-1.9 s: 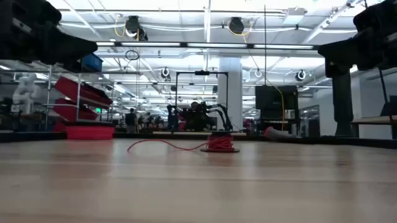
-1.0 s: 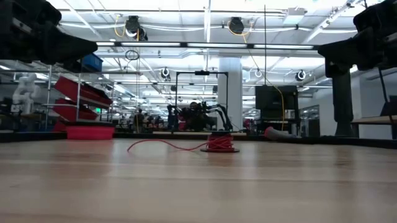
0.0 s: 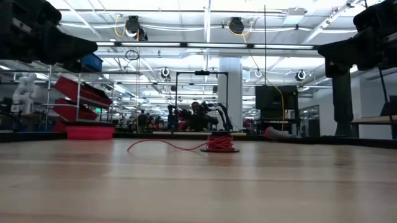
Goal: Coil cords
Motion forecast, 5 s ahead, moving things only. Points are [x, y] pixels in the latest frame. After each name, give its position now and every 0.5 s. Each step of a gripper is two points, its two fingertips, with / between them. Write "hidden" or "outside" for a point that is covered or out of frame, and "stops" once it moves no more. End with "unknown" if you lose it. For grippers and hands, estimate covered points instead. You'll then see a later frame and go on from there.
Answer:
robot's left gripper: [97, 47]/[96, 46] [97, 47]/[96, 46] [97, 47]/[96, 46] [97, 47]/[96, 46] [97, 47]/[96, 46] [97, 47]/[96, 47] [97, 47]/[96, 47] [97, 40]/[96, 39] [99, 5]/[99, 4] [120, 15]/[119, 14] [137, 26]/[137, 25]
robot's right gripper: [318, 50]/[318, 50] [318, 50]/[318, 50] [318, 50]/[318, 50] [318, 50]/[318, 50] [317, 29]/[317, 29] outside outside [248, 19]/[248, 19] [228, 51]/[228, 51] [227, 80]/[224, 80] [236, 76]/[230, 69]

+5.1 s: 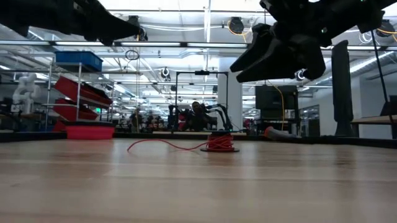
black spool wound with red cord: [220, 142] [220, 142] [220, 142] [220, 142] [219, 141] [217, 139] [215, 138] [208, 134] [201, 130] stops
robot's left gripper: [140, 30]/[139, 29] [150, 45]/[149, 45] [152, 62]/[151, 62] [153, 73]/[153, 73] [153, 74]/[153, 74] [153, 74]/[152, 75] [153, 74]/[153, 74] [153, 74]/[153, 74] [155, 55]/[154, 56] [153, 83]/[148, 86] [156, 113]/[151, 118]
robot's right gripper: [238, 79]/[232, 70] [248, 96]/[238, 84] [255, 131]/[241, 113] [240, 145]/[228, 121] [231, 138]/[222, 116] [232, 134]/[226, 121] [230, 132]/[229, 129] [221, 125]/[221, 125] [218, 127]/[218, 127] [218, 127]/[218, 127] [215, 129]/[215, 129]

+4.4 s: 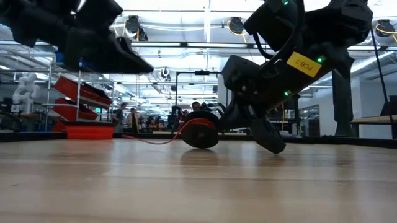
red cord tail: [165, 142] [165, 140] [165, 138] [167, 136] [168, 134] [168, 134] [169, 133] [170, 132] [171, 130] [173, 128] [174, 126]
robot's left gripper: [153, 70]/[149, 72] [156, 107]/[151, 111] [166, 119]/[162, 125] [173, 124]/[170, 130] [173, 125]/[171, 130] [173, 126]/[173, 128] [173, 127]/[173, 127] [173, 127]/[173, 127] [173, 127]/[173, 127] [173, 127]/[173, 127] [176, 124]/[176, 124]
robot's right gripper: [218, 127]/[218, 127] [216, 128]/[216, 128] [214, 129]/[214, 129] [215, 130]/[215, 130] [215, 130]/[215, 130] [215, 130]/[215, 130] [215, 130]/[215, 130] [214, 133]/[214, 129] [208, 129]/[208, 124] [208, 127]/[208, 127] [209, 126]/[209, 126]

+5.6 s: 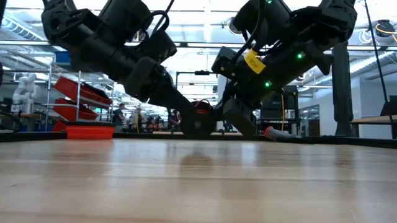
black spool wound with red cord: [198, 120] [196, 113] [196, 100] [196, 95] [197, 103] [198, 110] [199, 118] [199, 126] [199, 130] stops
red cord tail: [185, 118] [192, 116] [196, 112] [197, 111] [194, 114] [192, 117] [190, 119] stops
robot's left gripper: [194, 109]/[194, 109] [197, 106]/[197, 106] [201, 100]/[201, 100] [201, 99]/[201, 99] [197, 106]/[197, 106] [194, 111]/[194, 111] [194, 112]/[194, 112] [192, 115]/[192, 115] [192, 115]/[192, 115] [190, 118]/[190, 118] [193, 113]/[193, 113]
robot's right gripper: [210, 116]/[210, 116] [212, 113]/[212, 113] [211, 97]/[211, 97] [207, 92]/[207, 92] [207, 91]/[207, 91] [213, 110]/[213, 110] [212, 117]/[212, 117] [214, 127]/[214, 127] [214, 130]/[216, 128] [223, 122]/[224, 120] [216, 107]/[219, 108]

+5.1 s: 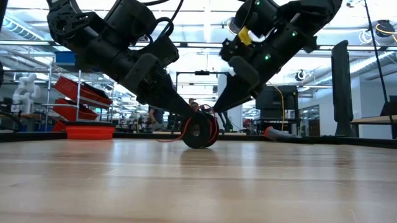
black spool wound with red cord: [200, 130] [199, 130] [198, 130] [197, 130] [196, 130] [194, 130] [192, 123] [190, 111] [197, 71] [216, 91] [221, 98]
red cord tail: [190, 120] [190, 120] [189, 120] [189, 120] [189, 120] [188, 122] [191, 118] [196, 111] [192, 115] [192, 117] [195, 87]
robot's left gripper: [193, 113]/[193, 113] [193, 113]/[193, 113] [193, 113]/[193, 113] [193, 113]/[193, 113] [193, 113]/[193, 113] [193, 113]/[193, 113] [193, 113]/[193, 113] [200, 101]/[200, 101] [193, 113]/[193, 113] [187, 122]/[187, 122] [192, 78]/[192, 78]
robot's right gripper: [214, 111]/[217, 112] [211, 113]/[214, 114] [208, 110]/[211, 112] [208, 109]/[211, 112] [208, 111]/[211, 113] [209, 125]/[211, 126] [206, 121]/[206, 121] [205, 98]/[205, 98] [213, 69]/[213, 69] [230, 87]/[230, 87] [234, 94]/[234, 94]

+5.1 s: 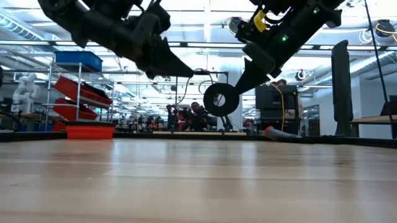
black spool wound with red cord: [221, 99] [221, 98] [212, 88] [208, 80] [213, 67] [226, 71] [231, 79] [235, 87] [234, 90] [226, 88] [219, 86]
red cord tail: [195, 81] [204, 64] [214, 69] [221, 94] [210, 119] [206, 123] [203, 107] [199, 85] [198, 69] [199, 62] [200, 54]
robot's left gripper: [192, 73]/[192, 72] [202, 37]/[202, 37] [220, 45]/[220, 44] [227, 87]/[227, 87] [212, 116]/[212, 116] [205, 124]/[206, 124] [193, 112]/[193, 112] [191, 78]/[191, 78] [194, 54]/[194, 54] [200, 35]/[201, 35] [200, 31]/[200, 30]
robot's right gripper: [234, 93]/[234, 93] [233, 92]/[233, 92] [224, 84]/[224, 84] [220, 79]/[220, 79] [227, 63]/[227, 63] [239, 68]/[239, 68] [248, 76]/[248, 76] [250, 79]/[250, 79] [248, 96]/[248, 96] [240, 92]/[240, 92] [231, 83]/[231, 83]

